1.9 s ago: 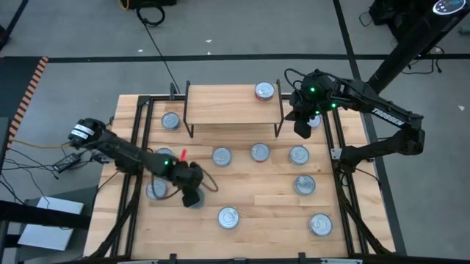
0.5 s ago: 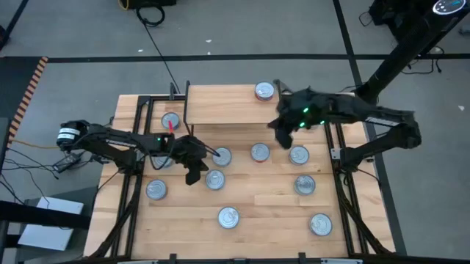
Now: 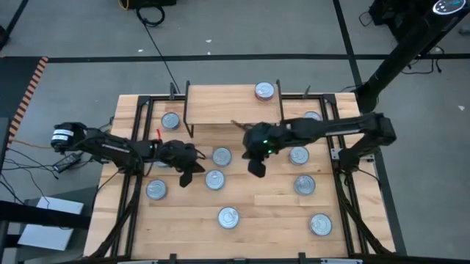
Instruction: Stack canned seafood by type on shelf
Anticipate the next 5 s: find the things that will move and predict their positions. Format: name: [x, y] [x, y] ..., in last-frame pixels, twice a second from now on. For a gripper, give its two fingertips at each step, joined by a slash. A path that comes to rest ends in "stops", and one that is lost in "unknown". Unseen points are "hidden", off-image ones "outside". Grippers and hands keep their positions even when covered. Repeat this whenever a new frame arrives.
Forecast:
robot's left gripper: [206, 171]/[206, 171] [207, 163]/[207, 163] [209, 164]/[209, 164] [211, 168]/[211, 168] [213, 171]/[213, 171] [214, 174]/[214, 174] [215, 177]/[215, 177] [215, 176]/[215, 176] [210, 173]/[210, 173] [197, 170]/[198, 173] [201, 175]/[203, 186]
robot's right gripper: [243, 158]/[243, 158] [238, 179]/[238, 178] [222, 193]/[222, 193] [220, 190]/[220, 190] [218, 186]/[218, 186] [217, 179]/[217, 179] [216, 179]/[216, 178] [215, 178]/[216, 176] [216, 181]/[216, 174] [216, 178]/[217, 167] [229, 176]/[229, 165]

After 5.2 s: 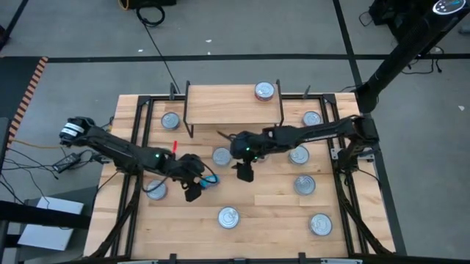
teal-labeled seafood can: [209, 181] [209, 181] hidden hidden hidden [181, 150] hidden hidden hidden [206, 161] [213, 152]
robot's left gripper: [202, 176]/[205, 189] [203, 177]/[206, 188] [208, 159]/[209, 162] [205, 151]/[205, 152] [191, 153]/[191, 153] [177, 156]/[184, 161] [171, 154]/[184, 160] [175, 151]/[187, 156] [180, 152]/[186, 155] [189, 160]/[194, 163] [213, 151]/[213, 152]
robot's right gripper: [232, 168]/[234, 157] [233, 161]/[235, 149] [235, 158]/[236, 147] [238, 150]/[241, 138] stops

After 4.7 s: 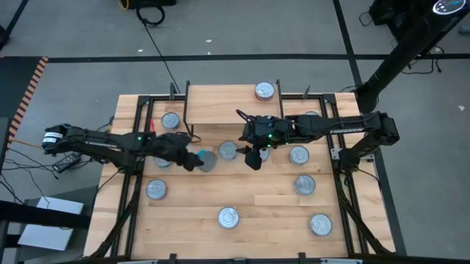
teal-labeled seafood can: [206, 161] [217, 147] [221, 118] [228, 115] [235, 112] [242, 109] [239, 108] stops
robot's left gripper: [201, 161]/[205, 163] [213, 148]/[212, 149] [218, 123]/[218, 122] [231, 108]/[234, 109] [238, 112]/[242, 112] [236, 110]/[241, 111] [232, 101]/[238, 104] [225, 101]/[231, 105] [229, 91]/[229, 92] [239, 109]/[239, 109] [231, 112]/[231, 112]
robot's right gripper: [237, 152]/[239, 140] [236, 141]/[238, 133] [241, 132]/[242, 121] [241, 133]/[243, 123] [242, 134]/[243, 124] [242, 135]/[243, 125] [242, 135]/[243, 125] [242, 135]/[243, 125] [244, 133]/[246, 126] [247, 126]/[247, 126] [238, 122]/[238, 122]

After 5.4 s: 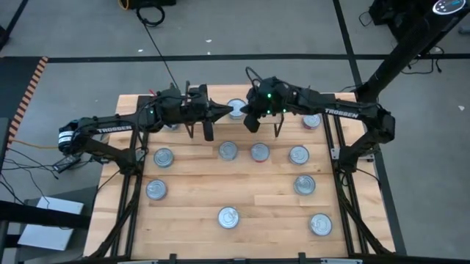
teal-labeled seafood can: [236, 109] [236, 109] [235, 108] [234, 108] [234, 105] [233, 103] [233, 102] [232, 98] [232, 96] stops
robot's left gripper: [233, 108]/[233, 108] [225, 116]/[225, 116] [220, 113]/[220, 113] stops
robot's right gripper: [240, 112]/[240, 111] [236, 107]/[236, 106] [234, 106]/[235, 106] [231, 101]/[231, 101] [228, 95]/[228, 95] [234, 99]/[234, 99] [235, 114]/[235, 114] [233, 105]/[233, 105] [240, 104]/[240, 104] [240, 99]/[240, 99] [242, 94]/[242, 94]

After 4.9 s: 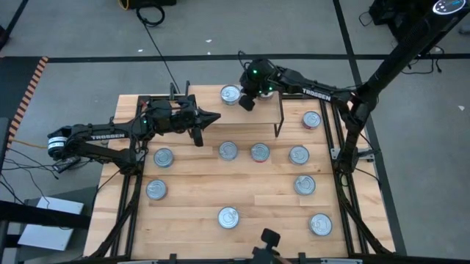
blue-labeled seafood can: [299, 155] [299, 155] [299, 155] [299, 155] [299, 155] hidden hidden hidden hidden [275, 169] [265, 180]
robot's right gripper: [241, 93]/[241, 93] [239, 95]/[239, 94] [237, 94]/[237, 94] [233, 120]/[233, 120] [253, 149]/[253, 149] [290, 164]/[290, 163] [294, 163]/[295, 160] [294, 163]/[297, 158] [294, 162]/[294, 162] [274, 173]/[274, 173] [265, 180]/[265, 180]

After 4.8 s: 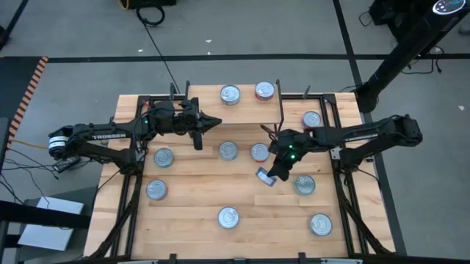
blue-labeled seafood can: [266, 177] [263, 185] [262, 184] [262, 184] [261, 182] [260, 181] [261, 181] [262, 184] stops
robot's left gripper: [222, 121]/[222, 121] [222, 122]/[222, 122] [222, 122]/[222, 122] [222, 122]/[222, 122] [222, 122]/[222, 122] [222, 122]/[222, 122] [222, 123]/[222, 123] [222, 135]/[222, 135] [231, 151]/[231, 151] [243, 162]/[243, 163] [253, 166]/[249, 172]
robot's right gripper: [268, 176]/[268, 176] [263, 184]/[263, 184] [260, 181]/[260, 181] [261, 181]/[261, 181] [260, 179]/[260, 179] [261, 175]/[262, 175] [255, 173]/[259, 171] [263, 167]/[265, 165] [273, 199]/[273, 198] [277, 202]/[277, 202] [277, 196]/[277, 196]

